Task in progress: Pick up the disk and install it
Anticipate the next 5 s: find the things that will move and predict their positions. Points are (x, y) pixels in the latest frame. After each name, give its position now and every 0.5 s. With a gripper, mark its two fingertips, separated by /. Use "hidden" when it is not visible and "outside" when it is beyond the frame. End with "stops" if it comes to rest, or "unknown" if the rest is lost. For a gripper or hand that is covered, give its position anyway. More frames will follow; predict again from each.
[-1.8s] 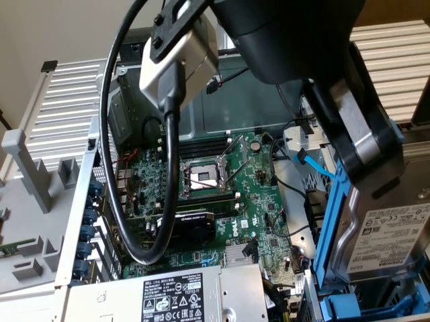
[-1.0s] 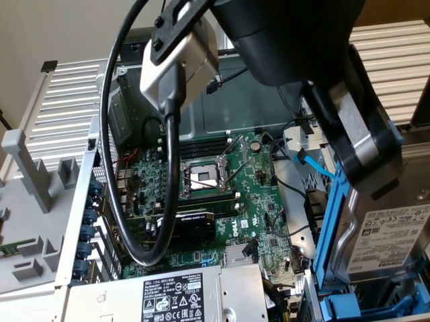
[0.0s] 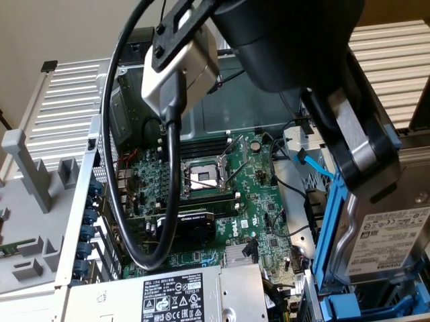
hard disk in blue caddy: (380, 219) (379, 221) (378, 221) (377, 220) (376, 221) (375, 222) (372, 230) (366, 251) (360, 271) (355, 287) (355, 287)

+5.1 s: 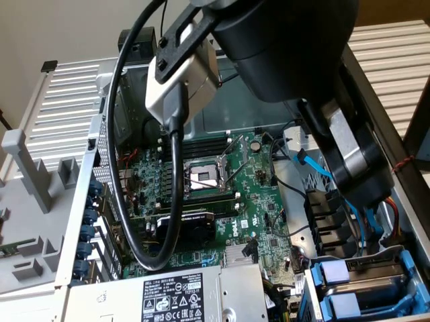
black robot gripper: (379, 203)/(368, 182) (381, 195)/(370, 176) (383, 191)/(371, 172) (384, 191)/(372, 171) (385, 191)/(372, 171) (385, 191)/(373, 171) (385, 191)/(373, 171) (381, 195)/(369, 175) (377, 197)/(364, 174) (390, 178)/(367, 148) (387, 174)/(361, 139)

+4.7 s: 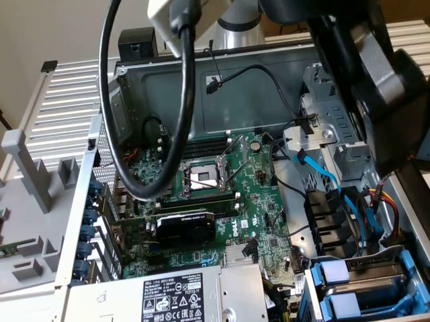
black robot gripper: (395, 170)/(368, 137) (382, 176)/(357, 141) (369, 182)/(346, 145) (368, 184)/(345, 145) (373, 180)/(349, 142) (377, 174)/(353, 137) (382, 166)/(358, 129) (378, 162)/(355, 127) (375, 159)/(352, 124) (371, 155)/(349, 122) (368, 153)/(346, 120)

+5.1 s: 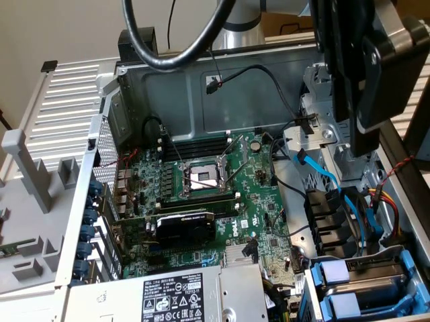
black robot gripper: (367, 152)/(345, 119) (366, 149)/(344, 117) (367, 145)/(346, 113) (368, 143)/(347, 111) (369, 143)/(349, 111) (368, 146)/(350, 114) (373, 147)/(355, 116) (380, 146)/(362, 114) (389, 142)/(371, 111) (398, 139)/(380, 108) (407, 136)/(389, 105)

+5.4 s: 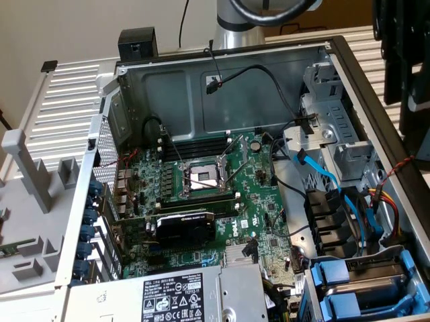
black robot gripper: (414, 134)/(396, 102) (413, 134)/(396, 102) (412, 137)/(397, 105) (409, 142)/(396, 111) (404, 151)/(394, 119) (398, 160)/(392, 128) (393, 169)/(389, 136) (388, 175)/(385, 142) (384, 181)/(382, 148) (380, 187)/(378, 153) (379, 188)/(377, 155)

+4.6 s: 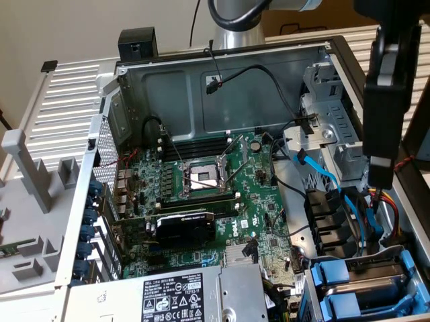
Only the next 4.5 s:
black robot gripper: (380, 188)/(378, 154) (379, 188)/(377, 155) (378, 188)/(376, 154) (376, 187)/(374, 153) (376, 188)/(374, 154) (376, 191)/(375, 157) (378, 196)/(376, 163) (379, 202)/(378, 168) (380, 207)/(379, 174) (381, 213)/(380, 179)

